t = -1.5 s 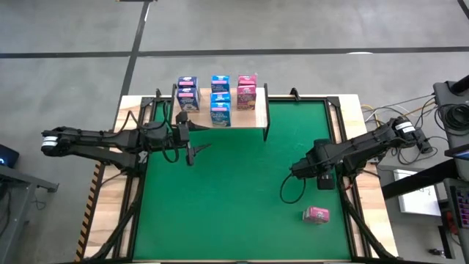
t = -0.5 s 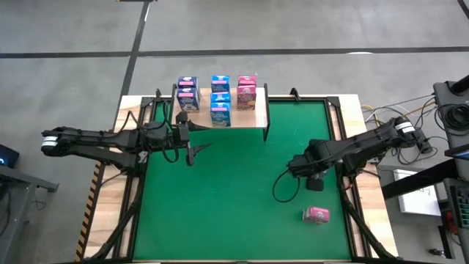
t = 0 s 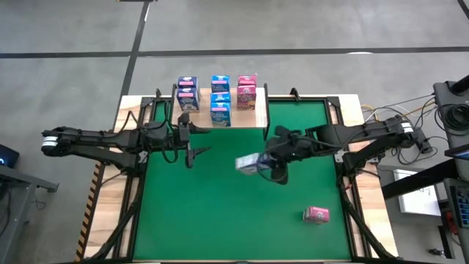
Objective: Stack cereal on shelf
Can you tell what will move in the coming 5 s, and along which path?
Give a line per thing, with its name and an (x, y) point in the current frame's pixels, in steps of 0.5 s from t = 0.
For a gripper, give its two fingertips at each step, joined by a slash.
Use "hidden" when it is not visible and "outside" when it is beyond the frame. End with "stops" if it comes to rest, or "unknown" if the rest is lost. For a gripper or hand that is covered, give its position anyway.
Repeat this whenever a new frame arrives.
dark blue cereal box: (250, 164) (242, 161) (235, 159) (227, 157) (228, 156) (227, 156) (227, 156) (226, 156) (224, 155) (216, 151) (214, 150)
robot's left gripper: (211, 132)/(213, 146) (213, 137)/(213, 151) (221, 146)/(220, 160) (225, 145)/(227, 158) (228, 147)/(230, 160) (230, 156)/(229, 170) (232, 154)/(231, 168) (231, 157)/(231, 164) (225, 152)/(225, 160) (216, 147)/(216, 155) (216, 147)/(216, 155)
robot's right gripper: (262, 163)/(263, 155) (242, 159)/(242, 151) (233, 158)/(233, 151) (233, 158)/(233, 150) (232, 157)/(232, 149) (231, 161)/(230, 154) (225, 161)/(225, 153) (223, 163)/(224, 151) (233, 153)/(234, 139) (235, 160)/(235, 147) (231, 160)/(233, 147)

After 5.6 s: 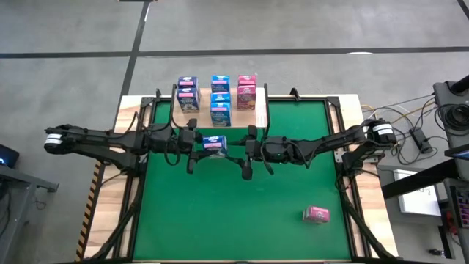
robot's left gripper: (217, 144)/(217, 152) (218, 144)/(217, 152) (217, 144)/(217, 153) (217, 142)/(217, 155) (205, 140)/(204, 154) (217, 140)/(217, 155) (218, 141)/(218, 155) (219, 143)/(218, 154) stops

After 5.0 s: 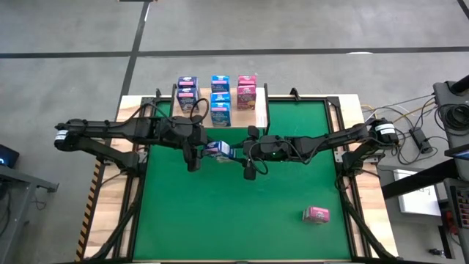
dark blue cereal box: (221, 151) (213, 150) (188, 131) (187, 122) (186, 115) stops
robot's left gripper: (216, 143)/(216, 151) (211, 143)/(211, 151) (189, 126)/(189, 134) (186, 117)/(186, 125) (185, 110)/(185, 117) (185, 107)/(185, 114) (188, 110)/(188, 116) (188, 107)/(188, 115) (188, 104)/(188, 114) (184, 100)/(185, 110) (203, 119)/(203, 131)
robot's right gripper: (229, 157)/(230, 148) (232, 159)/(234, 143) (240, 155)/(241, 138) (242, 156)/(243, 140) (242, 153)/(243, 138) (242, 153)/(243, 138) (242, 153)/(244, 138) (242, 153)/(244, 138) (242, 153)/(244, 138) (242, 153)/(244, 138) (248, 156)/(251, 143)

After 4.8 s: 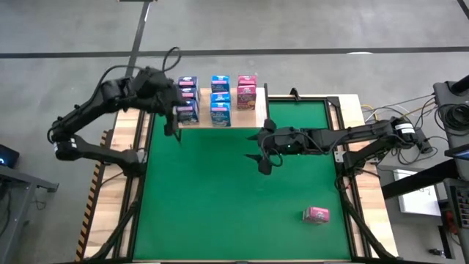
robot's left gripper: (189, 107)/(190, 118) (212, 146)/(210, 159) (218, 156)/(216, 170) (218, 159)/(217, 172) (216, 165)/(214, 177) (217, 168)/(215, 181) stops
robot's right gripper: (244, 154)/(246, 140) (256, 164)/(261, 152) (267, 180)/(275, 172) (269, 197)/(276, 186) (287, 212)/(289, 197) (309, 226)/(309, 209) (316, 222)/(317, 206) (317, 216)/(319, 201) (318, 221)/(319, 206) stops

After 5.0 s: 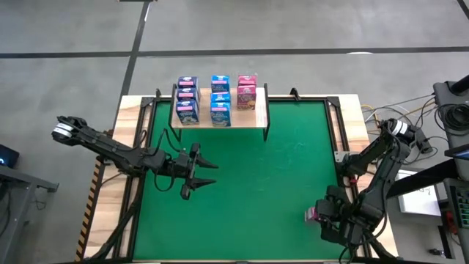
pink cereal box: (317, 216) (306, 216) (279, 178) (259, 142) (252, 120) (250, 117) (248, 114) stops
robot's left gripper: (218, 168)/(216, 181) (218, 168)/(216, 181) (217, 164)/(215, 178) (213, 162)/(211, 176) (204, 145)/(206, 159) (204, 144)/(206, 158) (204, 145)/(206, 159) (205, 146)/(206, 159) (205, 146)/(206, 159) (200, 145)/(200, 159) (192, 144)/(193, 157)
robot's right gripper: (316, 220)/(318, 209) (306, 218)/(307, 210) (277, 188)/(278, 180) (260, 142)/(261, 134) (252, 119)/(253, 111) (246, 119)/(246, 112) (245, 115)/(245, 108) (245, 117)/(245, 109) (245, 117)/(245, 105) (245, 116)/(245, 105) (244, 131)/(243, 120)

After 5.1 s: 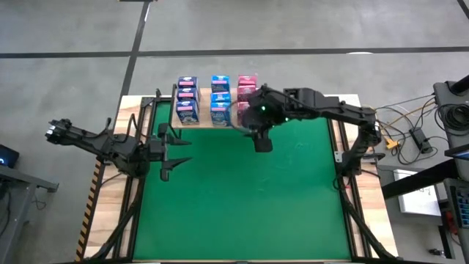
robot's right gripper: (243, 135)/(242, 125) (233, 132)/(234, 127) (231, 119)/(231, 119) (221, 109)/(221, 109) (218, 108)/(218, 108) (216, 107)/(216, 107) (217, 107)/(217, 107) (216, 105)/(216, 105) (224, 91)/(224, 91) (223, 95)/(223, 95) (221, 95)/(221, 95)

